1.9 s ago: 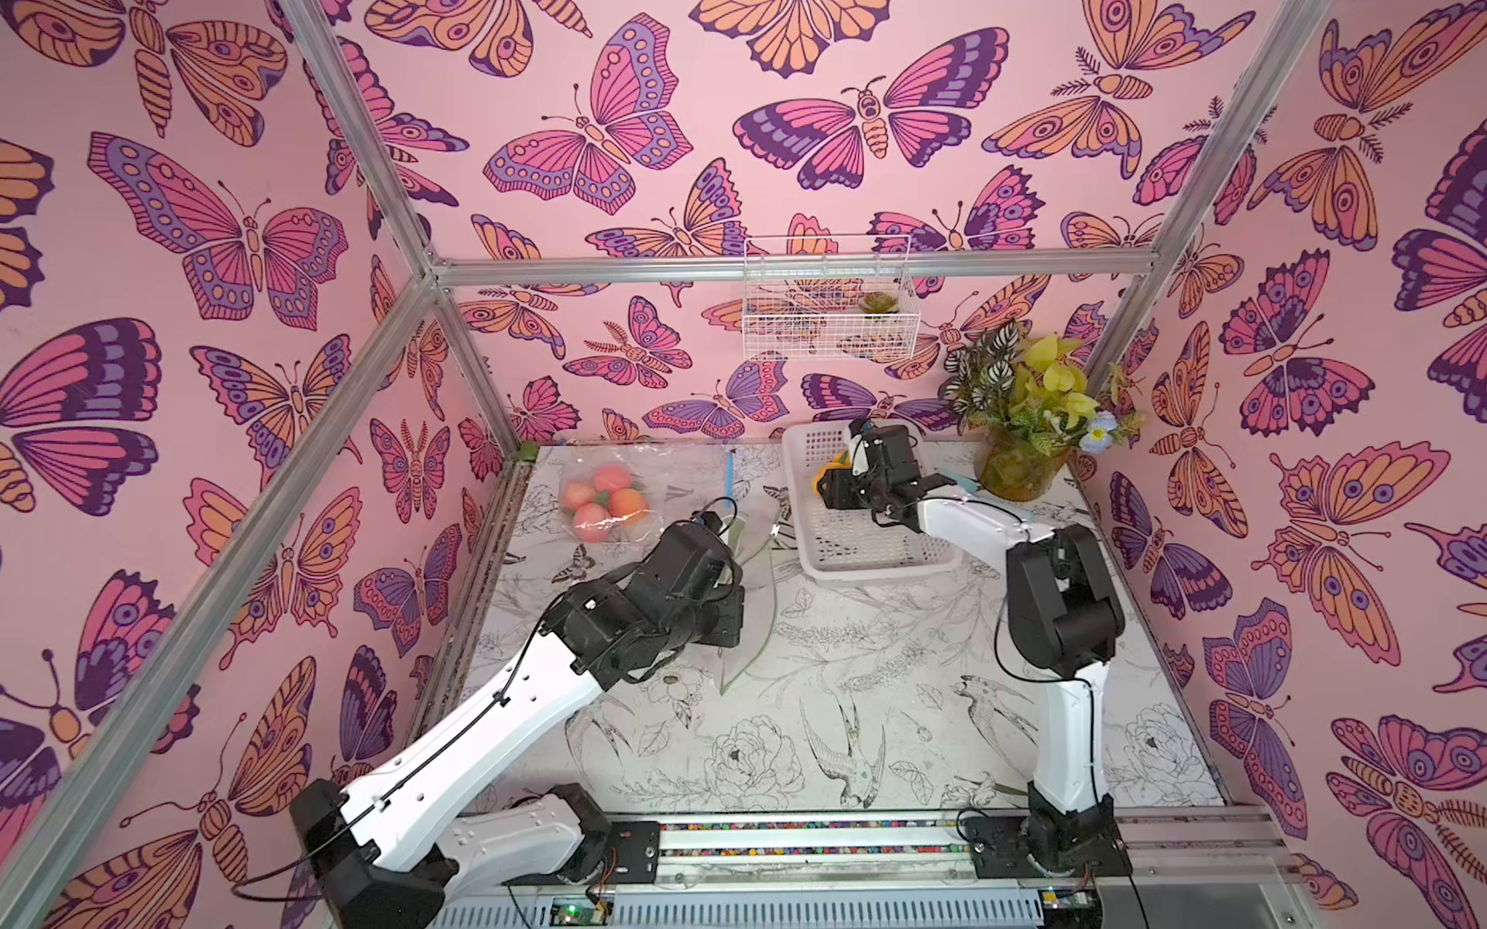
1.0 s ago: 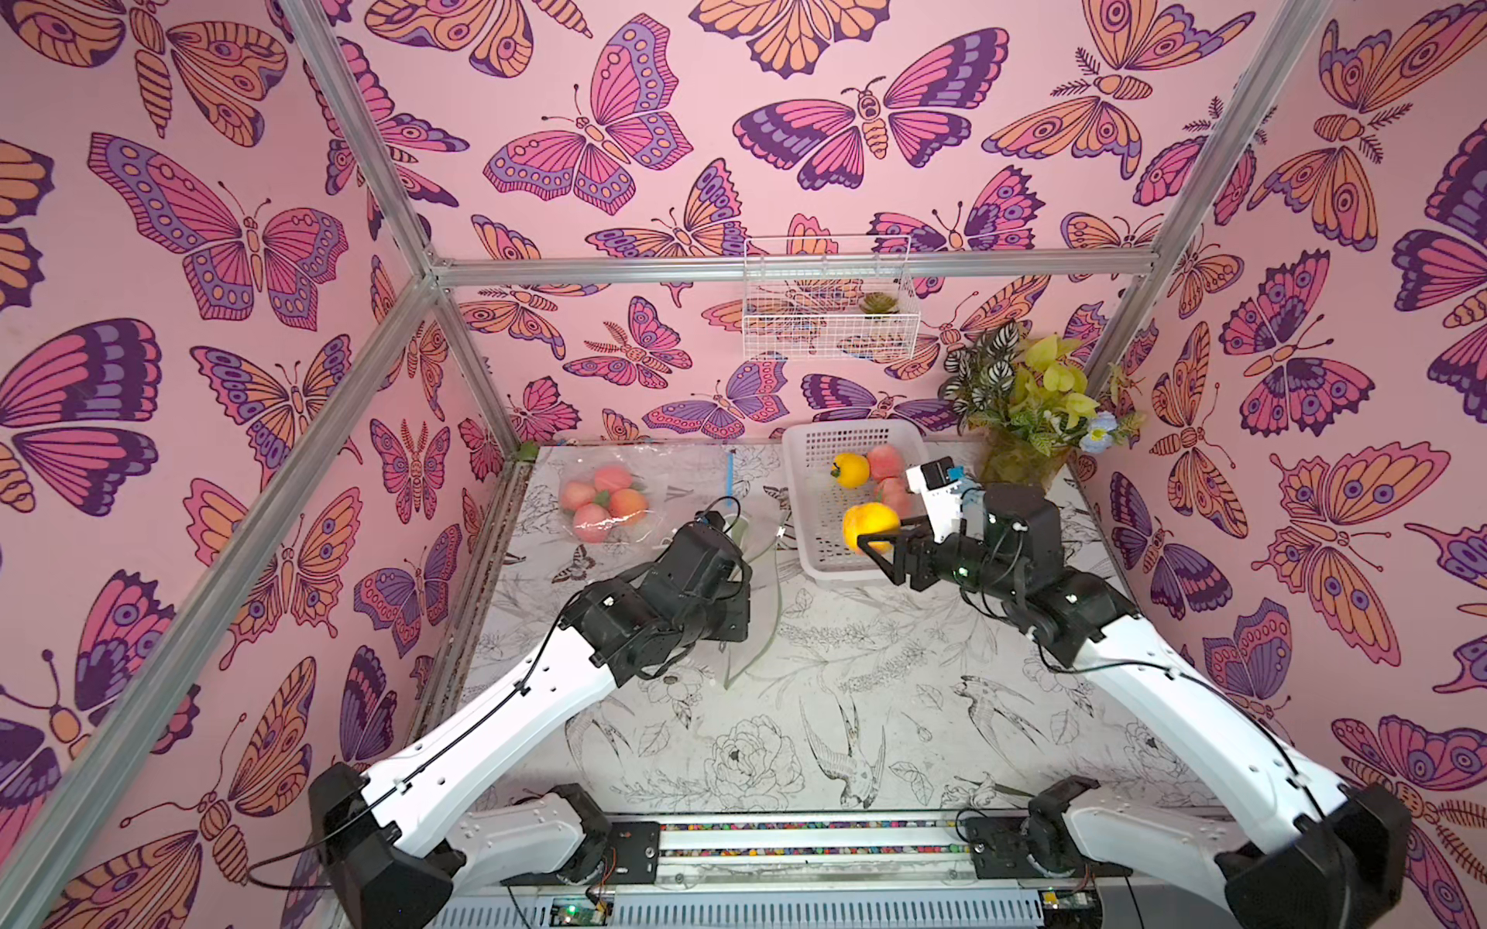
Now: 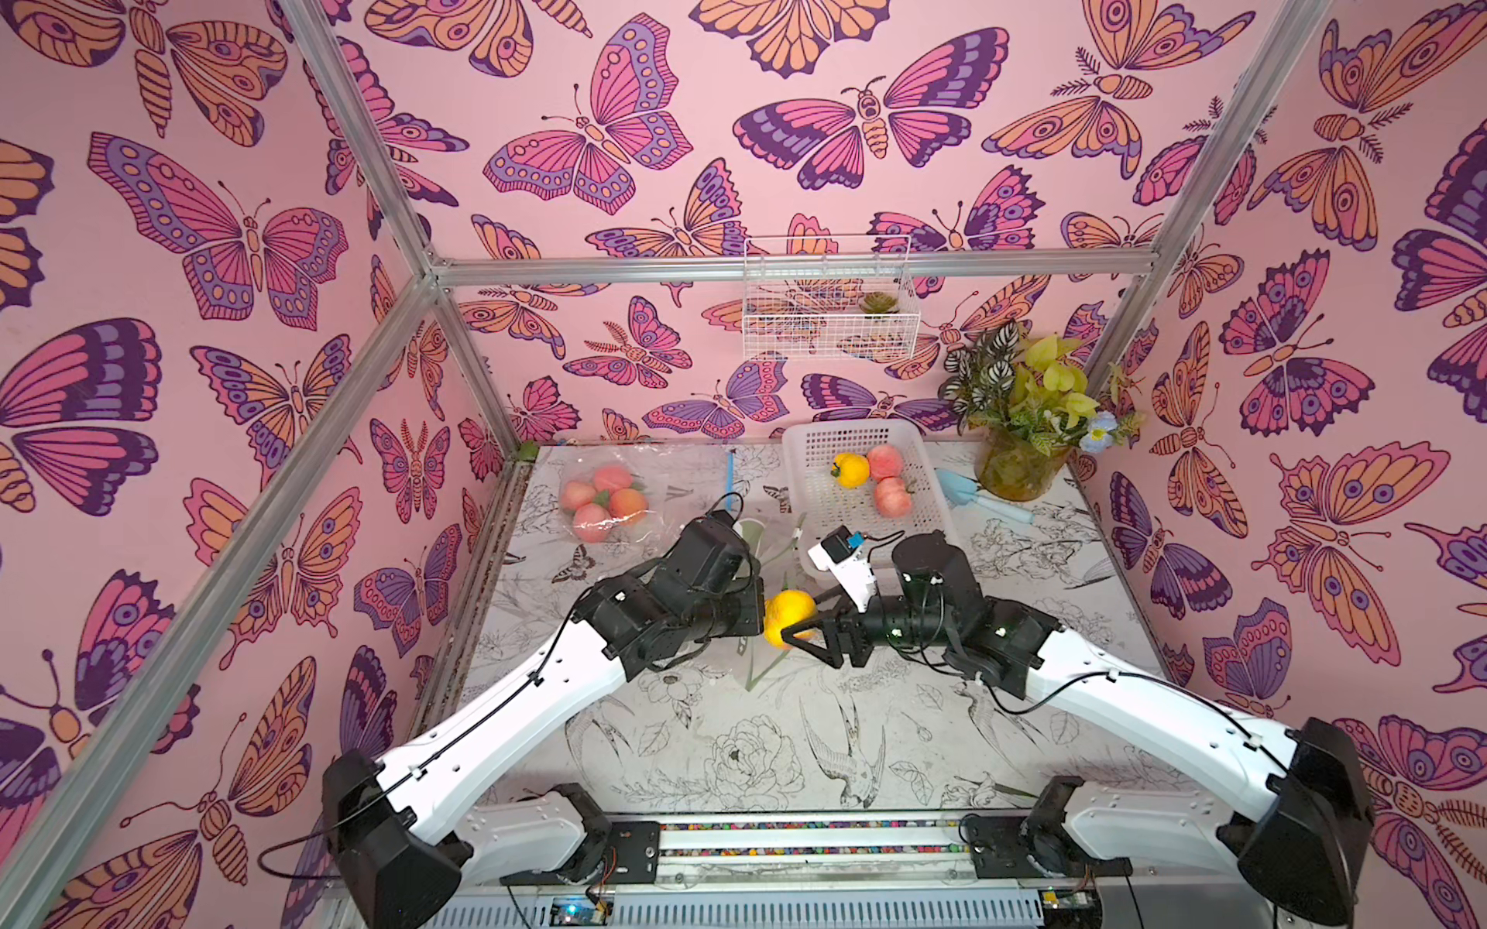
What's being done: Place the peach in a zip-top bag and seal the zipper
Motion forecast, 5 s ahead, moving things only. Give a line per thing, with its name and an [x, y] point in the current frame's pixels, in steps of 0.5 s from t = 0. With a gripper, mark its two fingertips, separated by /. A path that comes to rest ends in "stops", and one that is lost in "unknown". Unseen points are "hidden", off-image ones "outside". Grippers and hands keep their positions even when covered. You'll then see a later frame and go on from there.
yellow peach with orange blush: [790, 618] [797, 611] [778, 617] [746, 639] [734, 643] [724, 634] stops
robot's left gripper: [757, 603]/[758, 603] [774, 601]/[774, 601] [786, 602]/[787, 602] [780, 599]/[780, 599] [750, 596]/[751, 596] [731, 605]/[732, 605] stops
robot's right gripper: [781, 632]/[799, 609] [789, 623]/[814, 604] [781, 620]/[811, 597] [790, 608]/[823, 582] [847, 565]/[893, 552] [869, 515]/[911, 513] [864, 497]/[903, 494] [865, 490]/[905, 483] [869, 499]/[908, 489] stops

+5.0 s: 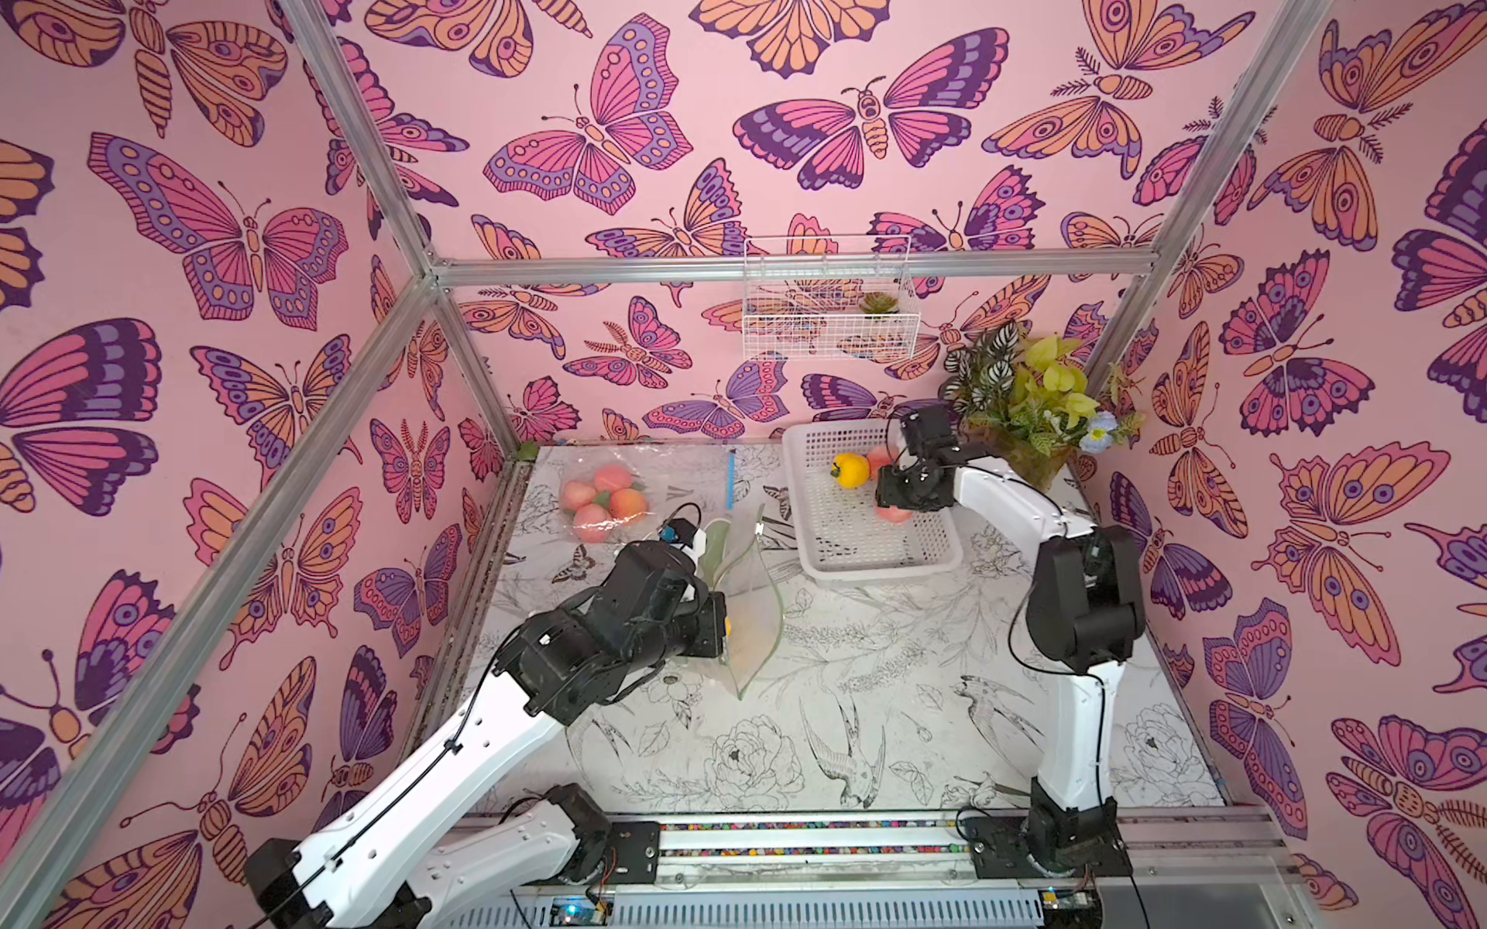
pink peach: [892, 499] [888, 497] [867, 543] [799, 606] [783, 613] [781, 597] [757, 626] [734, 655] stops
robot's left gripper: [723, 610]/[724, 610] [725, 606]/[727, 606] [736, 603]/[737, 603] [741, 601]/[742, 601] [748, 605]/[749, 605] [762, 599]/[762, 599] [761, 602]/[762, 602] [753, 601]/[754, 600] [743, 599]/[744, 599] stops
robot's right gripper: [878, 495]/[907, 498] [878, 489]/[904, 494] [855, 540]/[875, 534] [788, 608]/[804, 591] [769, 615]/[790, 600] [762, 601]/[789, 586] [758, 606]/[790, 585] [792, 580]/[829, 558] [857, 552]/[906, 545] [847, 506]/[888, 503] [838, 469]/[874, 465]

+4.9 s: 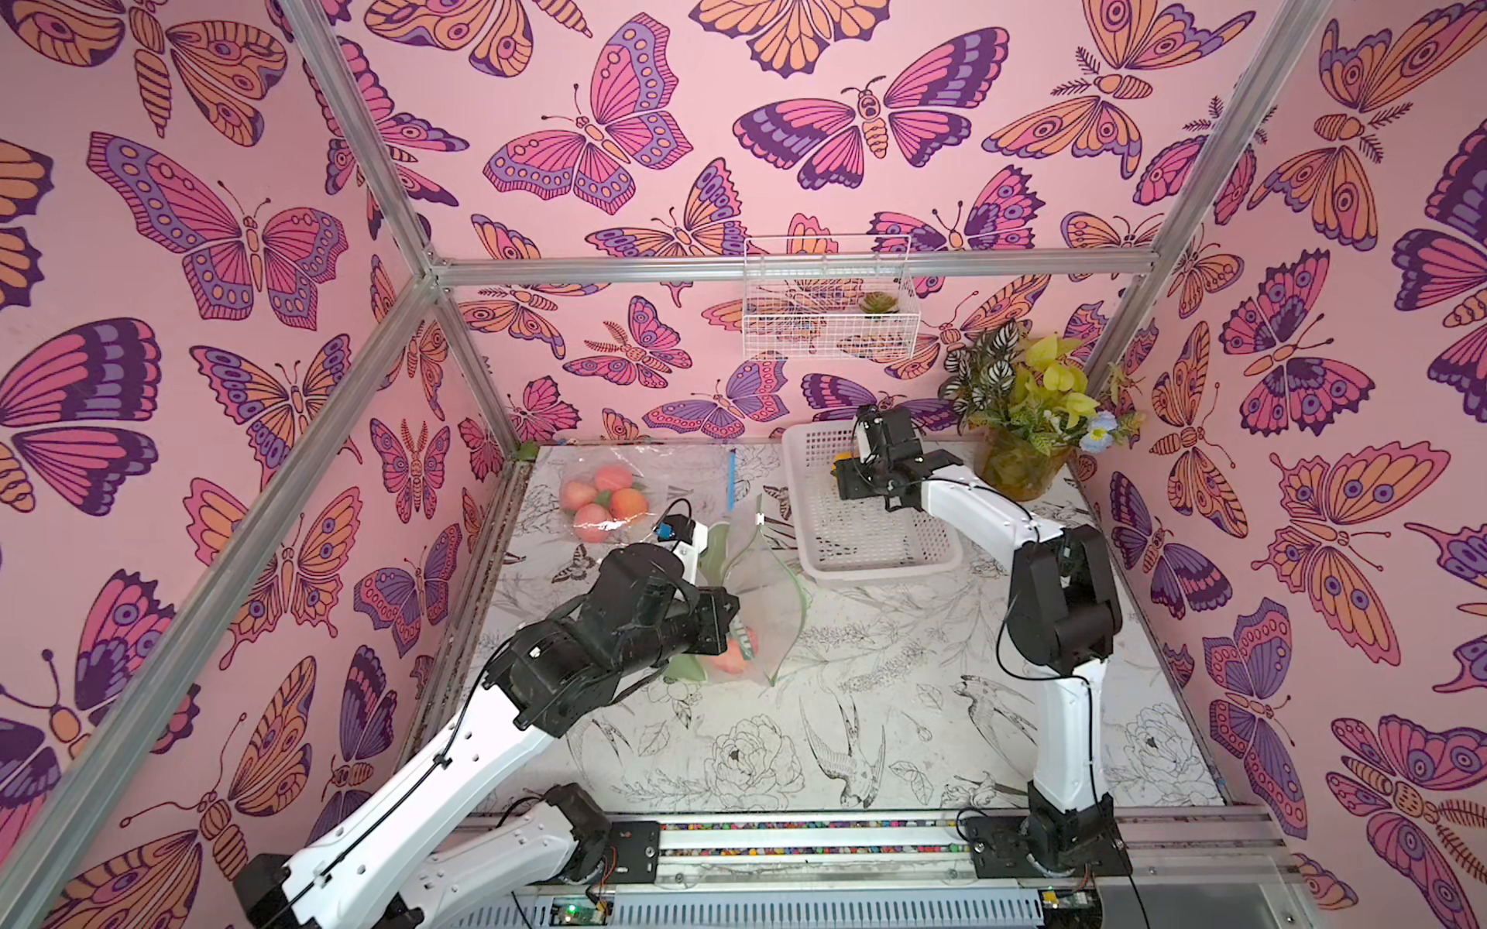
yellow peach with dark stem: [850, 471] [850, 471] [851, 473] [854, 482] [862, 496] [874, 512] [844, 582] [803, 620] [792, 607] [787, 612] [764, 655]
robot's left gripper: [736, 603]/[737, 603] [733, 604]/[733, 604] [731, 603]/[732, 604] [730, 602]/[730, 602] [729, 602]/[730, 602] [734, 603]/[735, 603] [746, 598]/[747, 598] [760, 596]/[761, 596] stops
robot's right gripper: [839, 477]/[877, 472] [832, 462]/[868, 456] [828, 467]/[866, 460] [833, 473]/[863, 468] [843, 475]/[873, 472] [859, 493]/[887, 488] [832, 573]/[852, 554] [777, 625]/[796, 604] [771, 601]/[796, 582] [767, 603]/[801, 580] [768, 599]/[805, 573]

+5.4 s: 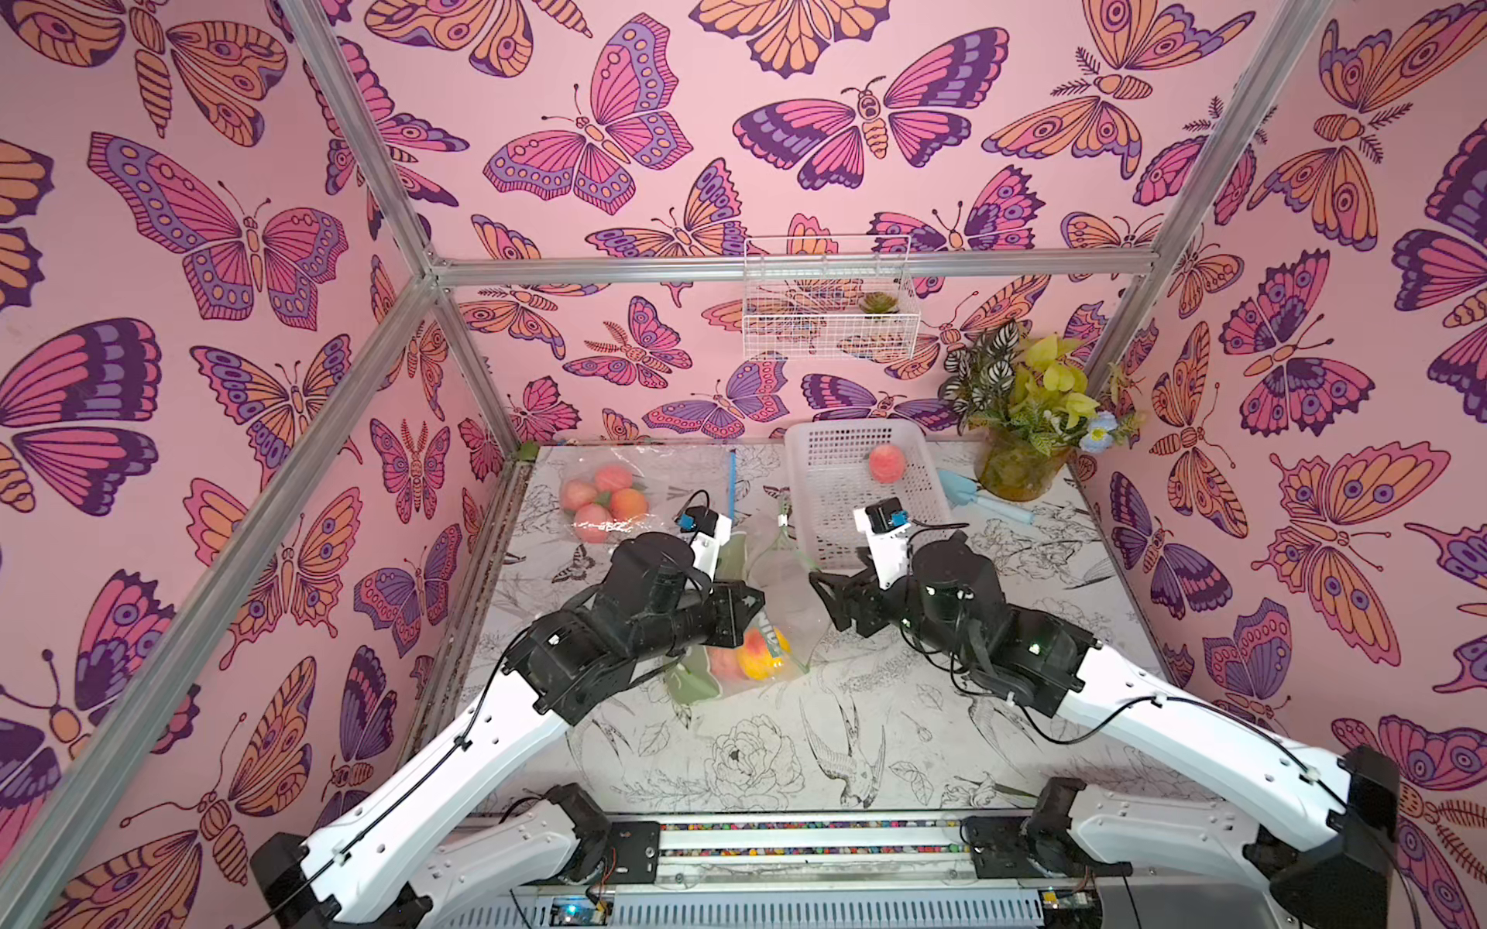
pink peach with green leaf: [885, 462] [885, 462] [885, 462] hidden hidden hidden hidden hidden hidden [919, 534] [881, 581]
robot's right gripper: [810, 574]/[855, 553] [866, 537]/[915, 531] [862, 492]/[904, 487] [863, 475]/[901, 472] [865, 473]/[906, 469] [870, 465]/[910, 464] [874, 458]/[904, 460] [885, 468]/[915, 471] [898, 486]/[928, 492] [901, 531]/[932, 533] [855, 580]/[882, 571]

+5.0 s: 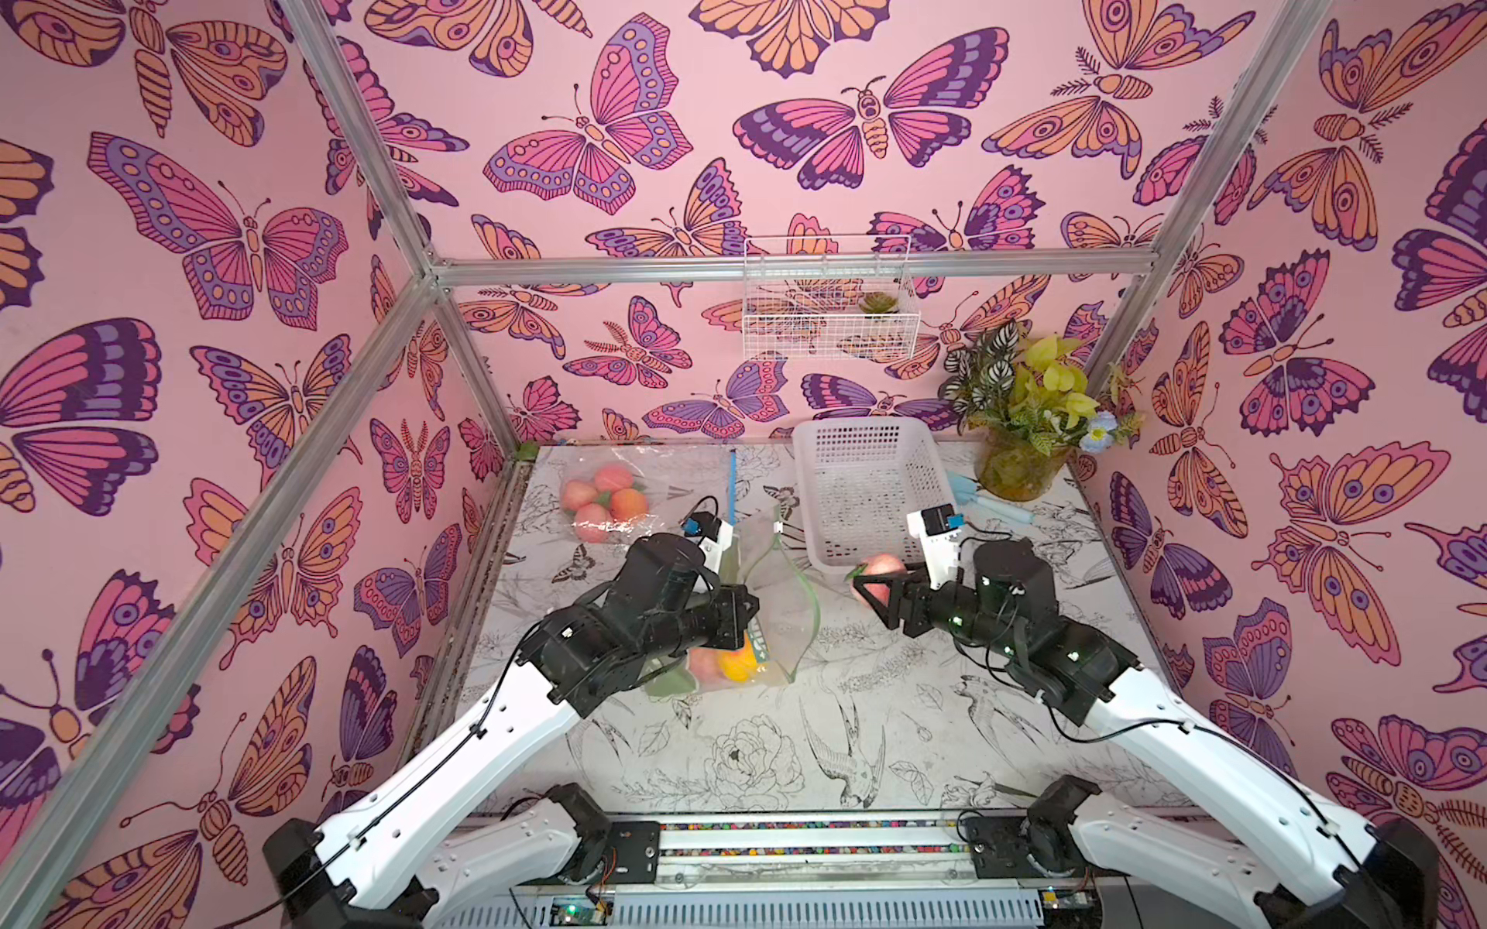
clear zip-top bag with green print: [732, 618] [734, 618] [739, 620] [746, 625] [746, 627] [743, 629] [735, 629] [739, 630] [738, 645] [737, 660] [733, 660]
pink peach: [706, 662] [709, 662] [718, 662] [730, 664] [732, 667] [727, 667] [719, 667] [715, 674] [712, 685] stops
yellow peach with dark stem: [737, 660] [739, 660] [748, 660] [762, 655] [764, 655] [757, 657] [746, 661] [737, 670] [729, 686] [720, 701] [716, 697]
pink peach with green leaf: [881, 581] [820, 597] [804, 597] [799, 585] [795, 595] [795, 629] [781, 639] [772, 653] [762, 676] [753, 699] [750, 699]
robot's left gripper: [756, 604]/[757, 604] [763, 607]/[764, 607] [774, 608]/[775, 608] [784, 609]/[784, 610] [788, 608]/[788, 608] [778, 603]/[779, 603] [760, 601]/[761, 601] [745, 619]/[746, 619] [729, 655]/[730, 655] stops
robot's right gripper: [855, 580]/[882, 571] [798, 602]/[821, 586] [779, 605]/[803, 588] [774, 591]/[802, 579] [762, 592]/[797, 576] [761, 591]/[797, 573] [808, 565]/[851, 542] [855, 560]/[891, 530] [819, 588]/[828, 546] [796, 590]/[794, 544] [791, 607]/[785, 575]

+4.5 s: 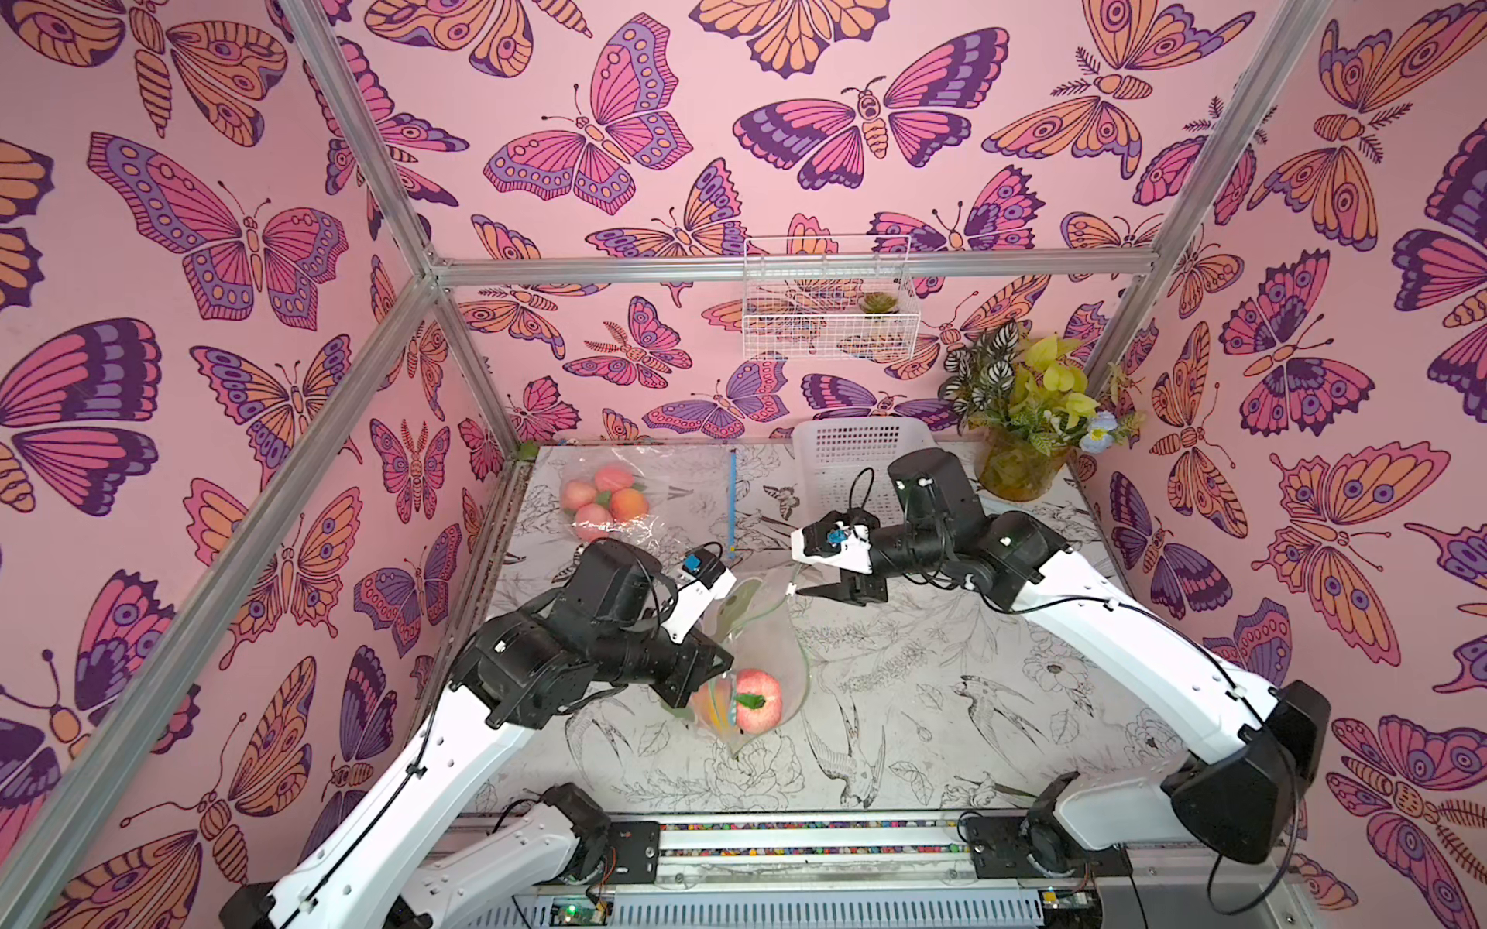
pink peach: [709, 697] [706, 694] [703, 691] [702, 690] hidden [723, 669] stops
yellow peach with dark stem: [720, 701] [716, 697] [711, 692] [707, 684] [702, 671] [725, 641] stops
pink peach with green leaf: [753, 699] [750, 699] [747, 699] [738, 699] [718, 699] [725, 701] [716, 692] stops
robot's left gripper: [730, 661]/[730, 662] [728, 657]/[728, 657] [703, 640]/[704, 641] [703, 639]/[703, 639] [685, 617]/[716, 636] [723, 573]/[753, 603] [762, 584]/[780, 612] [773, 595]/[787, 619] [776, 598]/[786, 616] [776, 602]/[782, 611] [771, 595]/[775, 602]
robot's right gripper: [796, 590]/[794, 544] [791, 607]/[785, 575] [790, 603]/[788, 595] [788, 608]/[785, 596] [789, 602]/[789, 601] [789, 615]/[789, 614] [786, 612]/[786, 611] [782, 610]/[782, 609] [783, 612]/[783, 611] [783, 612]/[783, 611] [780, 598]/[780, 597]

